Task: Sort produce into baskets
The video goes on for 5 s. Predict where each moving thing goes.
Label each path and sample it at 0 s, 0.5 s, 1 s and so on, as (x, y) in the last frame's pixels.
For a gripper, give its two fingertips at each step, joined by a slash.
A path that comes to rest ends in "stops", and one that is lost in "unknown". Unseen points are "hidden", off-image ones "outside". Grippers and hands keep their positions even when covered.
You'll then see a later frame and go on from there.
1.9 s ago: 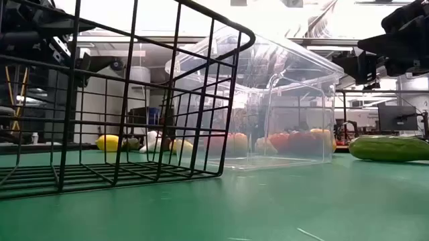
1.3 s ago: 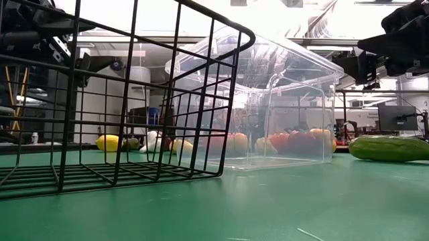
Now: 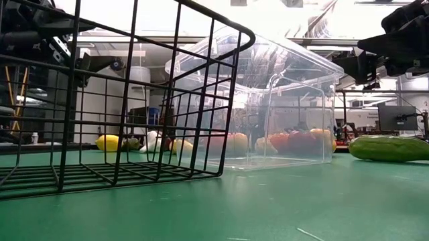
white garlic bulb: (152, 142) (152, 142) (152, 142) (152, 142) (152, 142) (149, 142) (147, 133) (142, 64) hidden hidden (138, 138)
robot's left gripper: (115, 59)/(97, 27) (115, 53)/(96, 17) (130, 37)/(127, 2) (140, 108)/(162, 95) (136, 129)/(160, 122) (137, 148)/(160, 146) (145, 148)/(157, 149) (155, 69)/(162, 62) (141, 4)/outside (99, 17)/outside (130, 64)/(149, 52)

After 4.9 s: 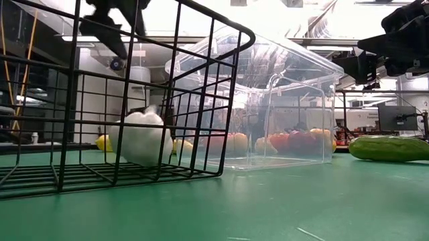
white garlic bulb: (140, 138) (131, 140) (123, 143) stops
yellow corn cob: (182, 147) (182, 147) (182, 147) (182, 147) (183, 145) (162, 40) (90, 1) (144, 120) (138, 148) (133, 149) (134, 149)
robot's left gripper: (126, 58)/(143, 39) (169, 105)/(188, 94) (170, 134)/(192, 128) (171, 154)/(196, 148) (182, 147)/(188, 145) (166, 47)/(171, 41) (79, 1)/outside (136, 55)/(153, 33) (136, 108)/(155, 105) (115, 122)/(135, 122) (113, 135)/(134, 132)

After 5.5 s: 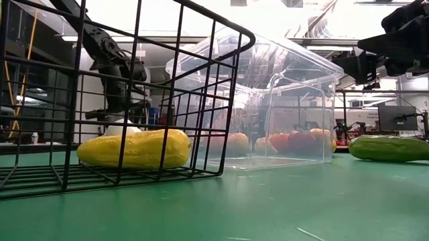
yellow lemon: hidden hidden hidden hidden hidden hidden hidden (203, 29) (248, 119) (237, 145) (231, 146)
robot's left gripper: (117, 139)/(137, 135) (99, 138)/(119, 137) (100, 144)/(122, 143) (95, 152)/(118, 151) (106, 147)/(125, 148) (111, 148)/(124, 148) (148, 96)/(157, 89) (211, 36)/(217, 18) (234, 41)/(244, 16) (129, 104)/(146, 104) (110, 129)/(130, 128)

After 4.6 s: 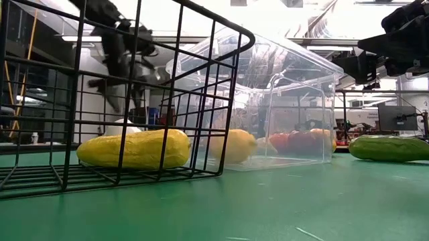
robot's left gripper: (119, 112)/(137, 111) (110, 131)/(127, 131) (118, 134)/(119, 134) (128, 132)/(128, 132) (131, 141)/(131, 141) (121, 150)/(121, 150) (132, 125)/(132, 125) (134, 139)/(134, 139) (135, 144)/(135, 144) (131, 149)/(131, 149) (151, 108)/(152, 108)

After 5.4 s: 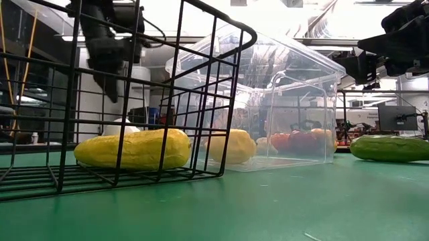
dark green chili pepper: hidden hidden hidden hidden (160, 56) (184, 3) hidden hidden hidden hidden (64, 150)
robot's left gripper: (114, 102)/(115, 97) (110, 121)/(88, 121) (110, 150)/(86, 153) (113, 136)/(108, 137) (178, 46)/(180, 42) outside outside outside outside outside (168, 24)/outside

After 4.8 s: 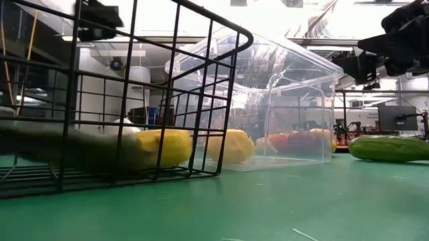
dark green chili pepper: (66, 147) (62, 155) stops
green cucumber: (391, 149) (391, 149) (391, 149) (391, 149) (391, 149) (391, 149) (392, 149) (393, 149) (328, 81) (262, 22) (216, 9)
robot's left gripper: (121, 21)/outside (188, 18)/outside (178, 23)/(181, 4) (178, 25)/(186, 8) (177, 26)/(186, 9) (170, 36)/(176, 23) (168, 37)/(175, 26) (172, 32)/(179, 19) (174, 28)/(181, 14) (174, 28)/(182, 13) (174, 28)/(183, 11)
robot's right gripper: (357, 45)/(333, 63) (357, 44)/(333, 63) outside/(357, 1) (318, 28)/(322, 58) (320, 81)/(341, 98) (355, 113)/(389, 125) (363, 135)/(389, 142) (374, 148)/(393, 152) (351, 113)/(355, 114) (263, 16)/(264, 26) outside

